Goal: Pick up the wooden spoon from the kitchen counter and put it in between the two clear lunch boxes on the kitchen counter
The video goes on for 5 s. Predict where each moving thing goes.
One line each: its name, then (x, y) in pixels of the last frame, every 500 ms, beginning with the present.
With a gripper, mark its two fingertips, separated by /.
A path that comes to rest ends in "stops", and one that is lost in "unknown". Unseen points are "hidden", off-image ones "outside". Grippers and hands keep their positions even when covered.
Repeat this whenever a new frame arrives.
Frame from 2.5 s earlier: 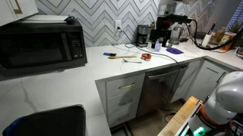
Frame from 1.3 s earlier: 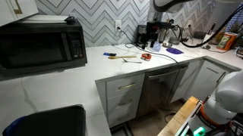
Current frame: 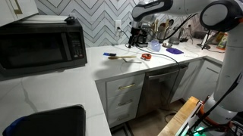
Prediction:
gripper: (132, 46)/(130, 48) (131, 45)/(128, 48) (130, 48)/(129, 51) (127, 52)/(127, 56) (124, 54)/(125, 57) (123, 54)/(123, 57) (123, 54)/(123, 57) (124, 55)/(124, 57) (124, 56)/(125, 58) stops

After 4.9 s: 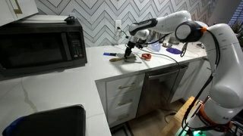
wooden spoon: (123, 59) (123, 55) (124, 51) (129, 41) (142, 30) (153, 25) (159, 26) (163, 29) (166, 31) (167, 33) (172, 39)
gripper: (125, 57)/(126, 59) (124, 57)/(124, 58) (124, 54)/(124, 54) (130, 41)/(130, 42) (143, 29)/(142, 29) (153, 25)/(151, 25) (160, 25)/(158, 25) (164, 27)/(162, 28) (165, 30)/(163, 31) (165, 33)/(163, 33) (170, 39)/(168, 39)

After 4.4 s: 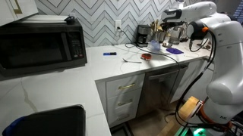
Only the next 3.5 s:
wooden spoon: (166, 32) (171, 38) (175, 42) (174, 46) (171, 52) (169, 54) stops
gripper: (165, 31)/(163, 32) (169, 38)/(167, 38) (174, 40)/(172, 41) (176, 46)/(174, 46) (173, 52)/(171, 52) (170, 54)/(169, 54) (170, 53)/(167, 53) (173, 43)/(167, 44)

